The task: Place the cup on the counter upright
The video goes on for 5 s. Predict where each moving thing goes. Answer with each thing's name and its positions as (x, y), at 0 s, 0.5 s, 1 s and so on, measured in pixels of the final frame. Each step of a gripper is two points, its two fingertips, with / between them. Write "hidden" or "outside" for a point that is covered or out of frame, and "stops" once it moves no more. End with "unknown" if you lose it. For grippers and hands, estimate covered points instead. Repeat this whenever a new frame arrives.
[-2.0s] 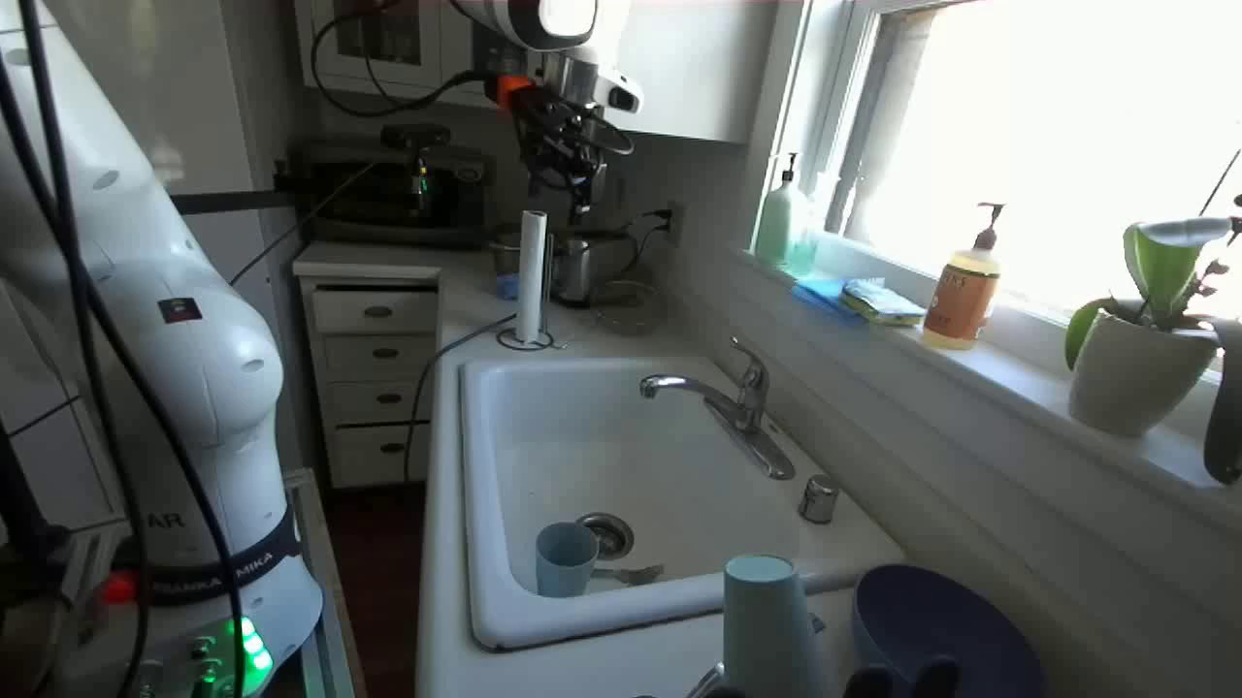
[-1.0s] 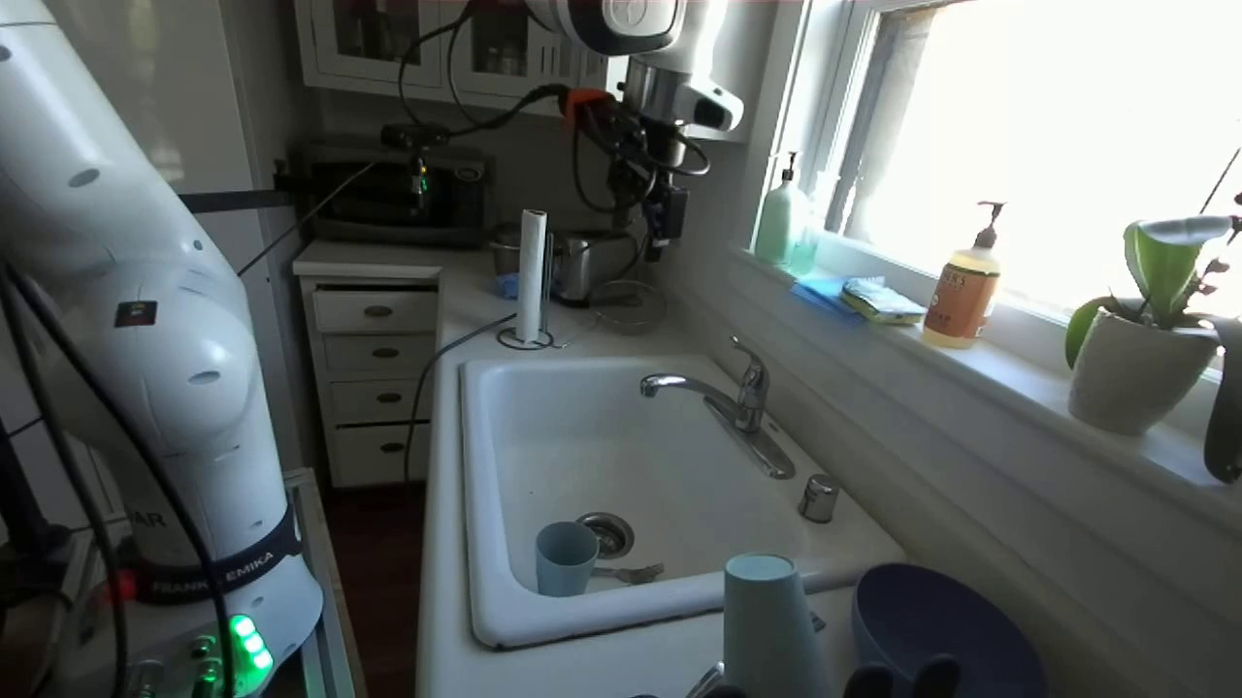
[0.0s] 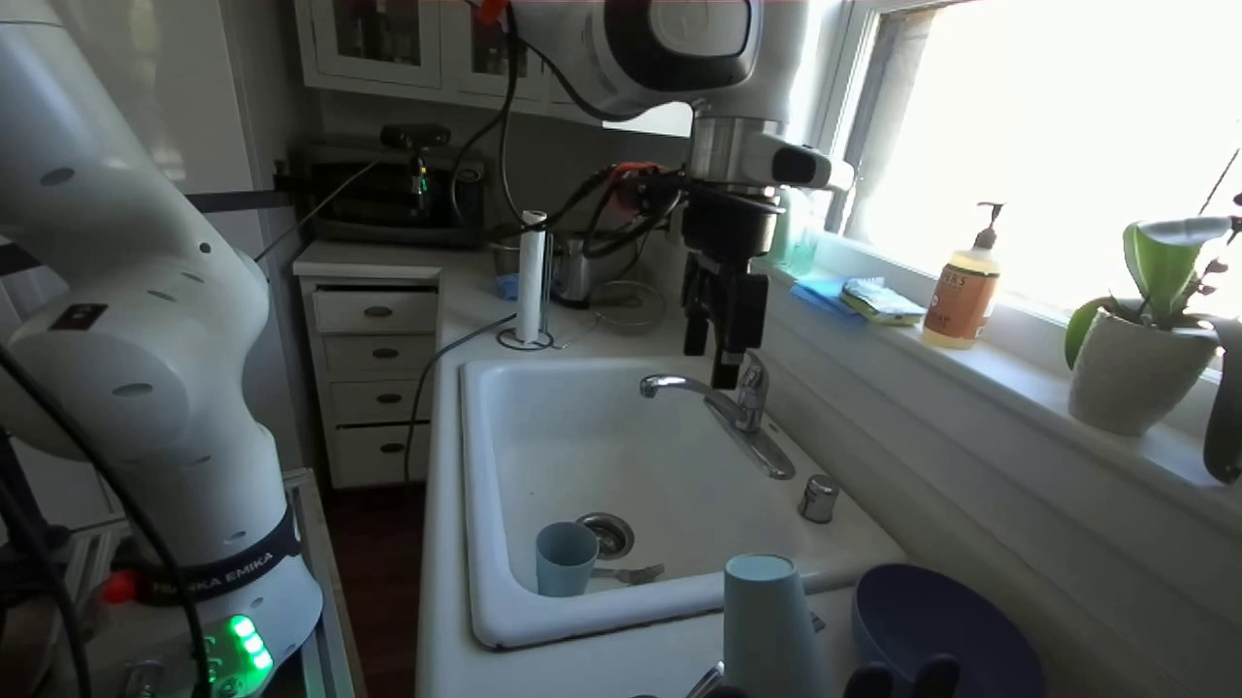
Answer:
tall light blue cup: (770, 644) (770, 644) (770, 644) (770, 644) (772, 644) (773, 644) (775, 637) (779, 614) (783, 591) (788, 565) (793, 540)
gripper: (725, 388)/(697, 358) (781, 459)/(743, 438) (766, 545)/(730, 516) (752, 581)/(717, 541) (761, 586)/(727, 537) (780, 596)/(742, 547) (790, 608)/(761, 572) (791, 591)/(760, 559) (824, 523)/(786, 501) (824, 454)/(785, 442) (823, 461)/(789, 446)

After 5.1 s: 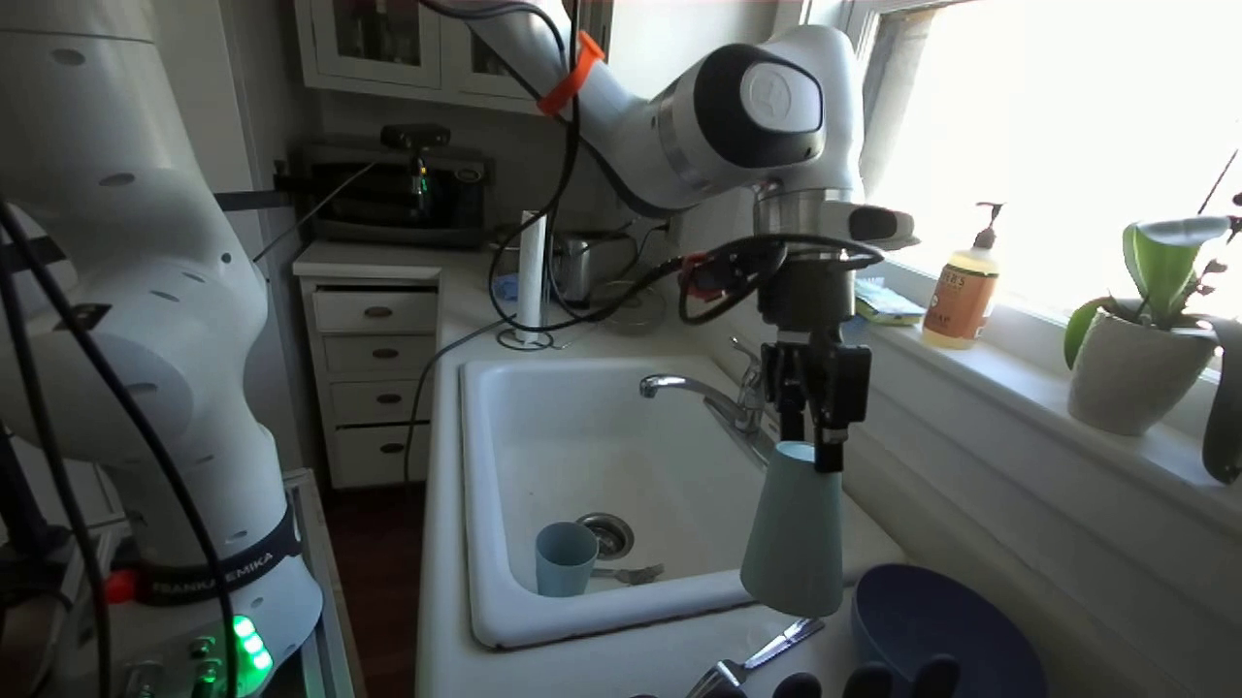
tall light blue cup: (794, 533) (793, 558) (784, 569) (796, 578) (786, 603) (728, 613) (700, 597) (669, 625) (633, 653) stops
gripper: (831, 469)/(797, 454) (823, 503)/(795, 482) (814, 516)/(791, 491) (836, 515)/(814, 493) (824, 549)/(808, 525) (745, 566)/(734, 533) (718, 547)/(706, 515) (678, 574)/(669, 541) (679, 610)/(669, 576) (728, 612)/(706, 568) (739, 599)/(713, 552)

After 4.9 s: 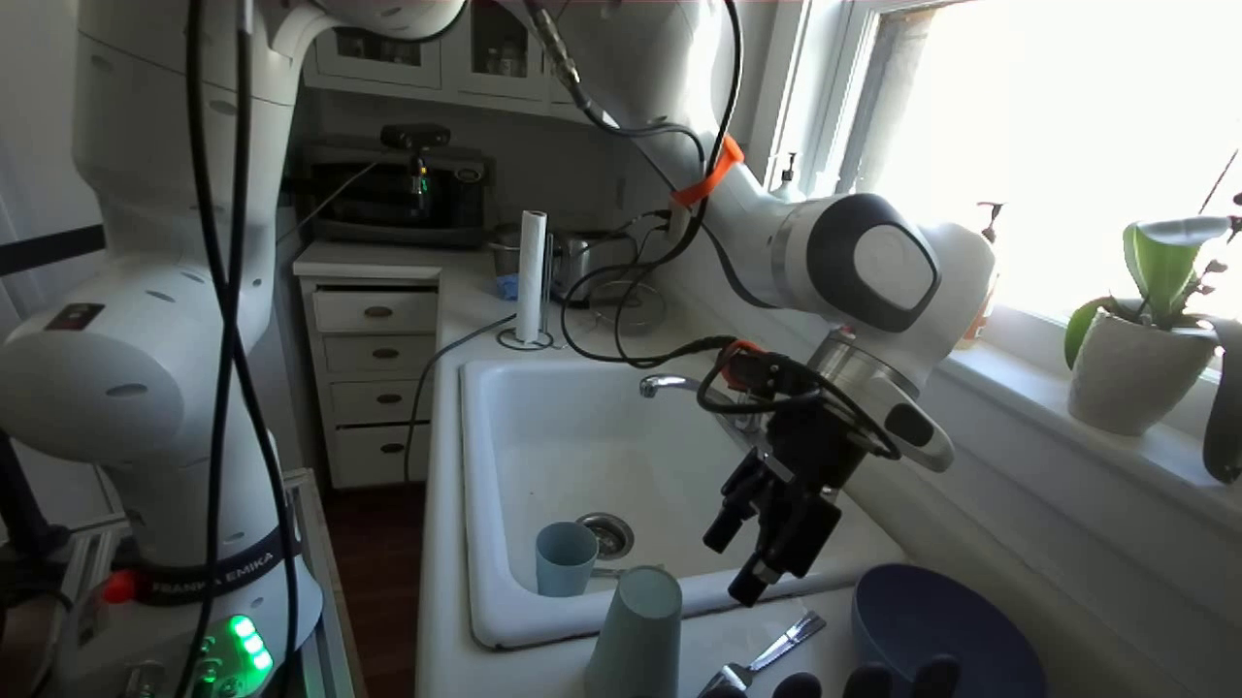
tall light blue cup: (633, 650) (633, 650) (632, 650) (628, 650) (632, 648) (671, 620) (736, 599) (768, 605) (786, 622) (784, 610) (780, 597)
gripper: (739, 598)/(714, 551) (721, 619)/(700, 561) (680, 631)/(661, 568) (669, 646)/(646, 578) (658, 651)/(638, 598) (692, 619)/(667, 572) (746, 574)/(719, 536) (770, 598)/(751, 560) (768, 614)/(752, 578) (774, 611)/(754, 565) (814, 566)/(806, 517)

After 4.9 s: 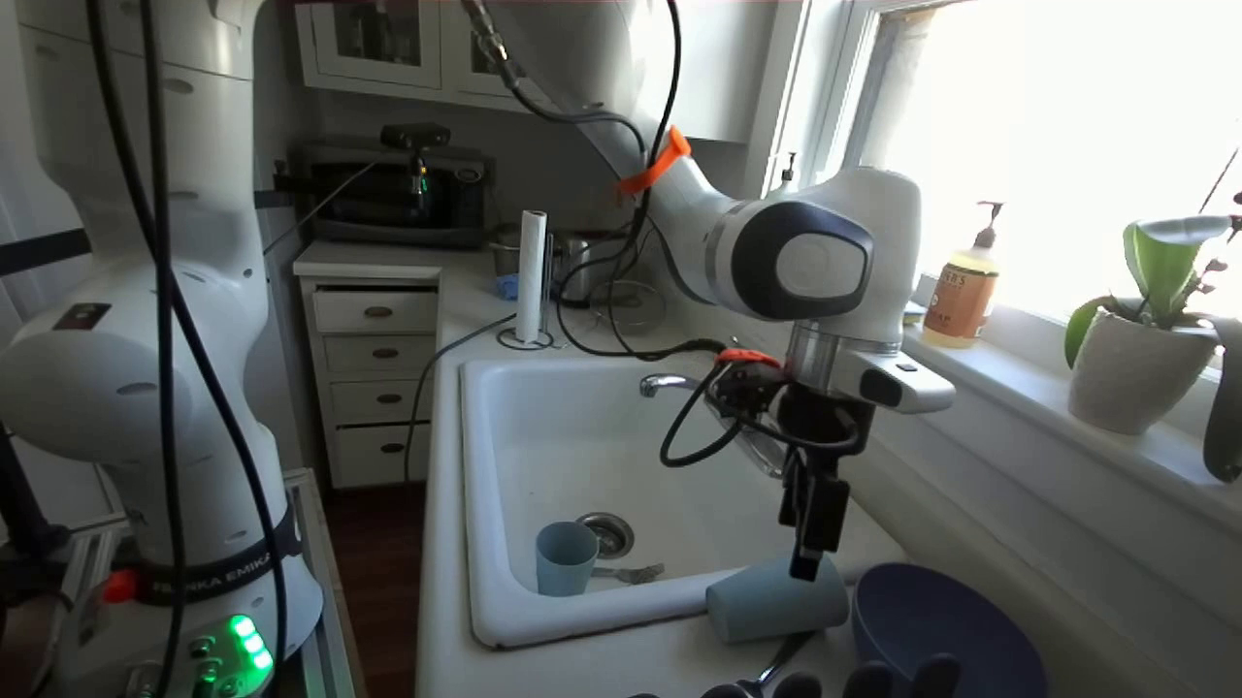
tall light blue cup: (780, 597) (780, 596) (780, 595) (780, 595) (764, 601) (752, 595) (750, 577) (752, 555) (768, 556) (796, 576) (813, 586)
gripper: (800, 577)/(788, 529) (838, 563)/(839, 513) (827, 587)/(831, 542) (829, 600)/(831, 558) (813, 604)/(814, 583) (803, 597)/(803, 592) (813, 579)/(813, 577) (799, 543)/(799, 541) (801, 546)/(801, 544) (821, 563)/(822, 561) (834, 570)/(835, 568)

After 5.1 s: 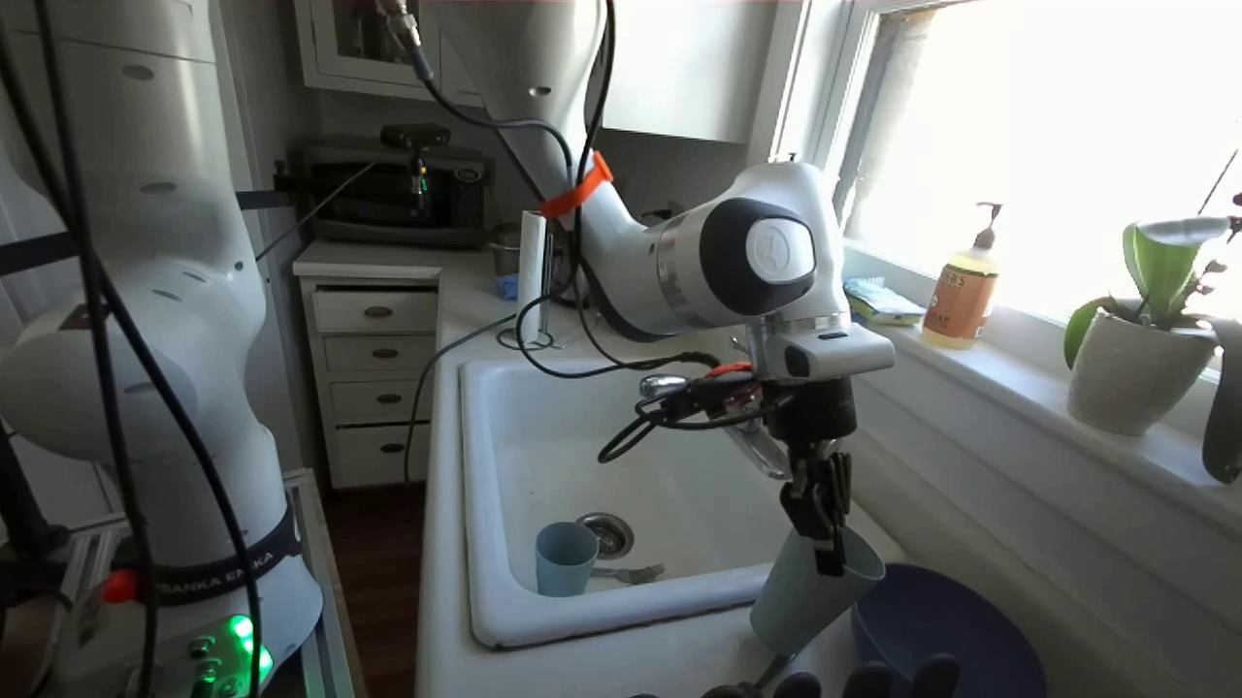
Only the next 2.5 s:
tall light blue cup: (815, 588) (797, 589) (788, 588) (774, 586) stops
gripper: (833, 570)/(834, 568) (816, 570)/(817, 568) (810, 575)/(814, 567) (795, 577)/(812, 548) (793, 535)/(805, 494) (802, 460)/(793, 424)

